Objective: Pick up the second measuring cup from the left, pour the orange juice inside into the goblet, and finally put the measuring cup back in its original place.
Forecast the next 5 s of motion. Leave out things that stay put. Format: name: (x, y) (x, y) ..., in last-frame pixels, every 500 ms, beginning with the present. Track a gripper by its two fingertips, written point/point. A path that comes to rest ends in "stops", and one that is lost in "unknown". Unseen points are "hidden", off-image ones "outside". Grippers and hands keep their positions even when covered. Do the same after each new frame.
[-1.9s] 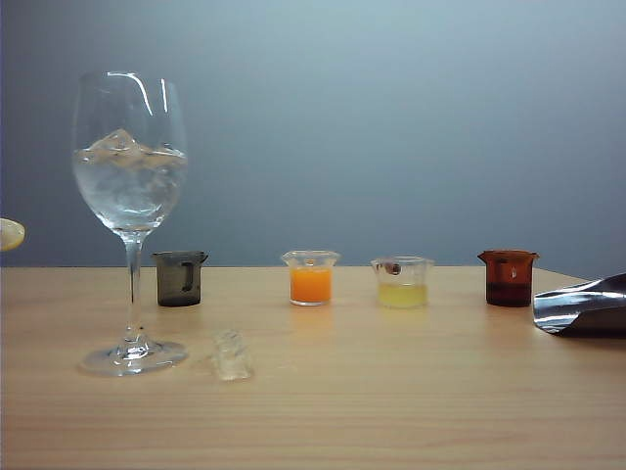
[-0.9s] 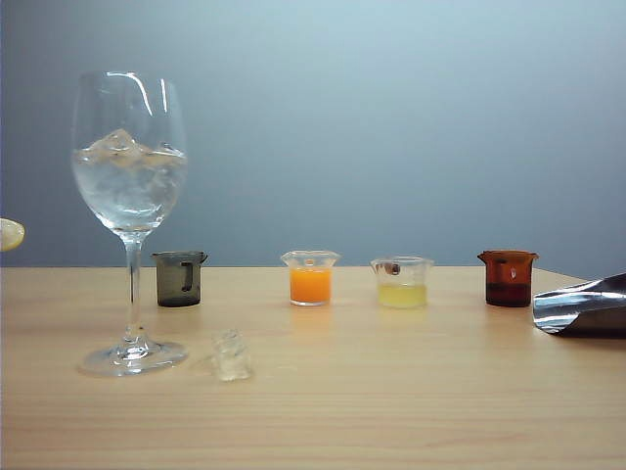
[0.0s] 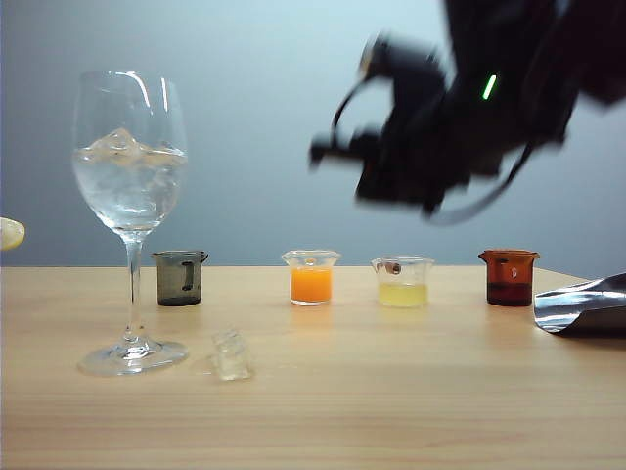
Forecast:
clear measuring cup for orange juice: (310, 277) (310, 277) (310, 277) (310, 277) (310, 274) (298, 157) (253, 113) (208, 69) (206, 67) (201, 68) (195, 68)
robot's left gripper: outside (38, 48)/(38, 48) (42, 47)/(42, 47) (37, 54)/(37, 54) (36, 55)/(36, 55) (4, 4)/(4, 4) outside outside outside outside outside
robot's right gripper: (358, 202)/(359, 202) (272, 273)/(341, 278) (276, 280)/(338, 284) (276, 288)/(335, 294) (287, 289)/(318, 293) (274, 174)/(306, 179) (230, 93)/(264, 102) (179, 95)/(217, 101) (179, 98)/(212, 95) (181, 102)/(209, 91) (183, 102)/(206, 85)

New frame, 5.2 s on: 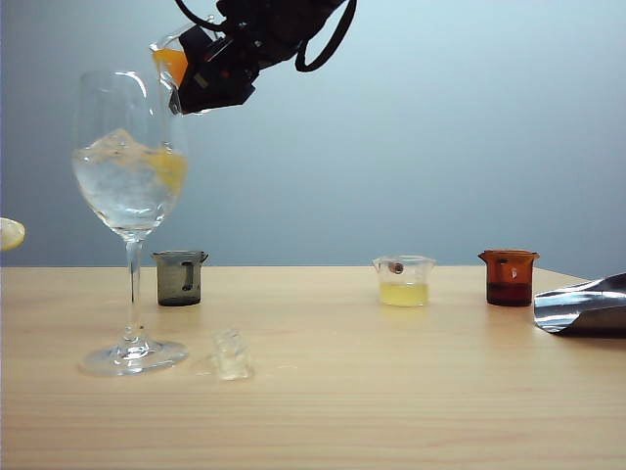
clear measuring cup for orange juice: (193, 68) (183, 63) (178, 55) (187, 47) (183, 45) (184, 35) (183, 24) (176, 9) (170, 2) stops
robot's right gripper: (180, 102)/(202, 83) (174, 102)/(194, 78) (176, 97)/(193, 71) (184, 87)/(200, 61) (181, 87)/(193, 58) (183, 79)/(194, 47) (183, 68)/(191, 33) (182, 48)/(187, 9) (169, 30)/outside (173, 30)/outside (168, 18)/outside

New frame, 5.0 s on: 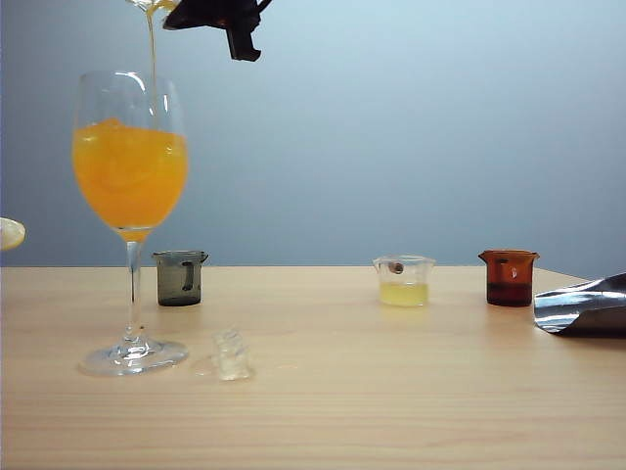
clear measuring cup for orange juice: (168, 0) (164, 0) hidden (318, 106) (294, 219) (279, 256) (275, 280) (266, 270) (271, 265) (276, 270) (280, 274)
robot's left gripper: outside outside outside outside outside (20, 4)/(20, 4) (13, 16)/(13, 16) (3, 27)/(3, 27) stops
robot's right gripper: (169, 19)/outside (165, 17)/outside (176, 19)/outside (291, 122)/(323, 121) (268, 235)/(300, 237) (257, 264)/(288, 266) (254, 296)/(286, 294) (240, 292)/(298, 289) (244, 282)/(303, 282) (247, 284)/(306, 284) (260, 290)/(291, 291)

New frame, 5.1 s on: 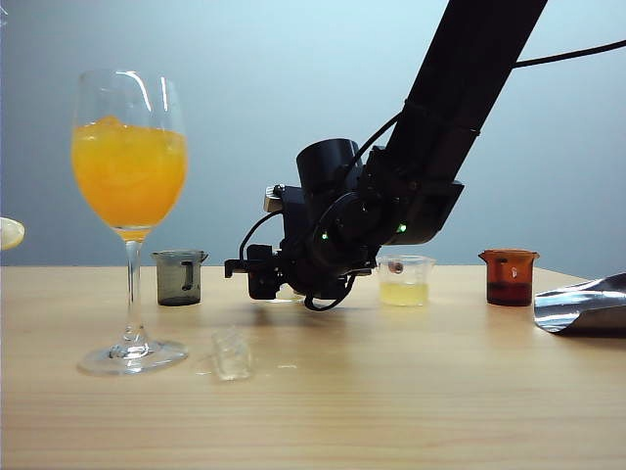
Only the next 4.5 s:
robot's left gripper: (2, 28)/(2, 28) (2, 28)/(2, 28) outside outside outside (56, 115)/(56, 115) (62, 236)/(62, 236) (61, 247)/(61, 247) outside outside
robot's right gripper: (260, 290)/(291, 290) (245, 283)/(302, 285) (251, 278)/(314, 279) (325, 191)/(330, 191) (477, 41)/(479, 42) (604, 95)/(605, 96) outside outside outside outside

